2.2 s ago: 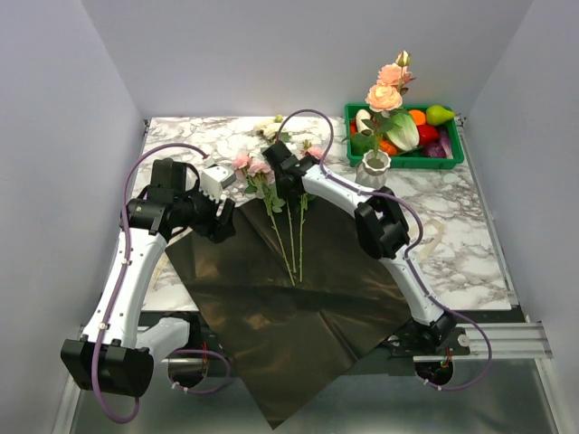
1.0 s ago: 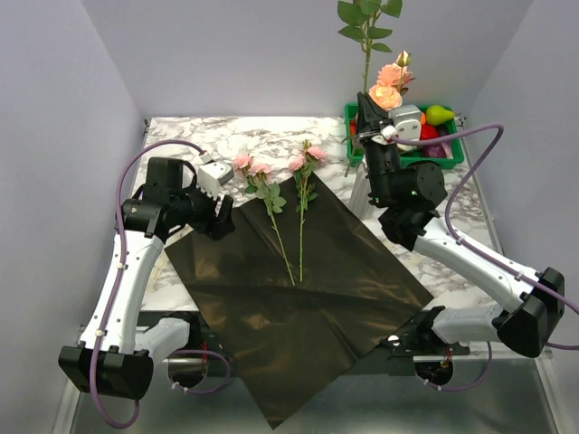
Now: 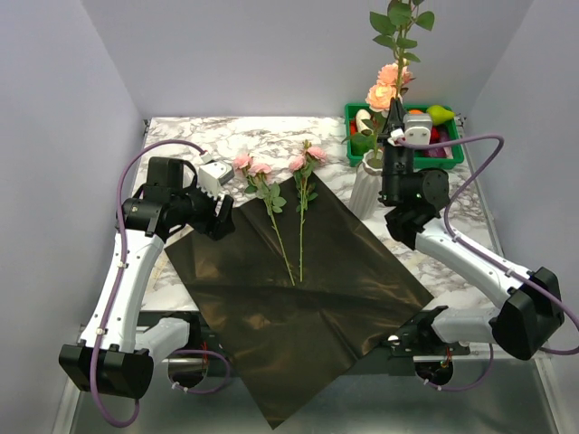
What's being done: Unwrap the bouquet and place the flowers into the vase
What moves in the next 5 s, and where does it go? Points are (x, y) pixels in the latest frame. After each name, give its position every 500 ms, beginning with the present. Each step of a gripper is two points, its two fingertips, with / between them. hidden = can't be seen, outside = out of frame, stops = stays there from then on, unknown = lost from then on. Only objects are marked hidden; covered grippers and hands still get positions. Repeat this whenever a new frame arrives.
cream rose stem: (401, 41) (379, 81) (353, 105) (337, 119) (338, 87) (336, 99) (335, 103) (366, 119) (370, 128) (339, 125) (333, 111)
pink rose stem with spaced blooms: (305, 194) (305, 194) (305, 194) (305, 194) (305, 194) (305, 194) (301, 194) (290, 192) (273, 157) (253, 98) (426, 63)
robot's right gripper: (394, 96)/(394, 96) (377, 115)/(399, 114) (363, 149)/(384, 146) (304, 194)/(325, 188) (291, 214)/(312, 210) (296, 214)/(310, 212) (298, 210)/(303, 209) (302, 209)/(302, 209) (285, 211)/(285, 211) (285, 156)/(285, 156) (434, 114)/(434, 114)

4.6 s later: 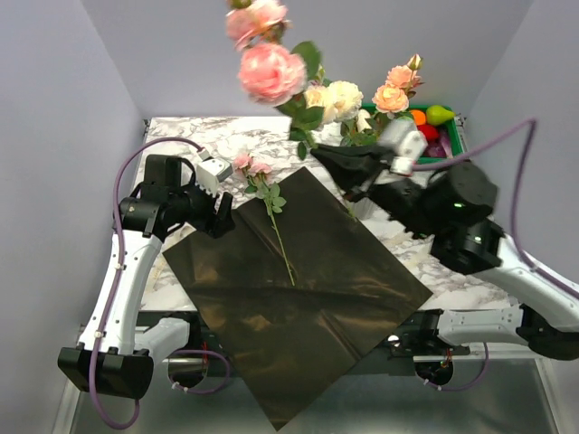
pink rose stem with spaced blooms: (285, 81) (463, 59) (433, 50) (413, 56) (409, 94) (416, 130) stops
pink rose stem with clustered blooms: (266, 201) (266, 201) (266, 201) (266, 201) (266, 201) (266, 201) (266, 201) (266, 201) (266, 201) (258, 210) (267, 201)
robot's left gripper: (217, 212)/(234, 225) (219, 209)/(237, 221) (220, 208)/(238, 220) (220, 207)/(237, 219) (218, 206)/(236, 218) (218, 206)/(236, 218) (218, 206)/(236, 218) (218, 206)/(236, 218) (218, 206)/(236, 218) (217, 206)/(236, 218) (205, 186)/(225, 196)
robot's right gripper: (315, 144)/(315, 144) (429, 104)/(429, 104) (411, 77)/(411, 77) (395, 84)/(395, 84) (387, 105)/(406, 104) (353, 155)/(382, 147) (281, 208)/(304, 192) (258, 227)/(278, 213) (265, 229)/(279, 221) (271, 227)/(271, 227) (285, 225)/(285, 225)

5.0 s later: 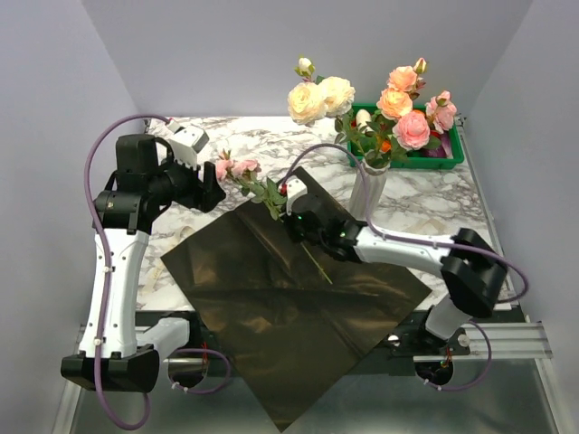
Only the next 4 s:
pink rose stem with clustered blooms: (268, 200) (299, 190) (379, 104) (416, 78) (422, 61) (397, 58) (377, 63) (364, 77) (361, 98)
robot's left gripper: (204, 184)/(225, 193) (185, 162)/(209, 168) (192, 174)/(214, 177) (196, 178)/(218, 184) (198, 180)/(219, 186) stops
robot's right gripper: (284, 225)/(284, 225) (314, 234)/(314, 234) (390, 163)/(390, 163) (421, 107)/(421, 107) (401, 99)/(401, 99) (386, 95)/(386, 95) (373, 103)/(373, 103) (370, 124)/(394, 122) (391, 140)/(418, 138)

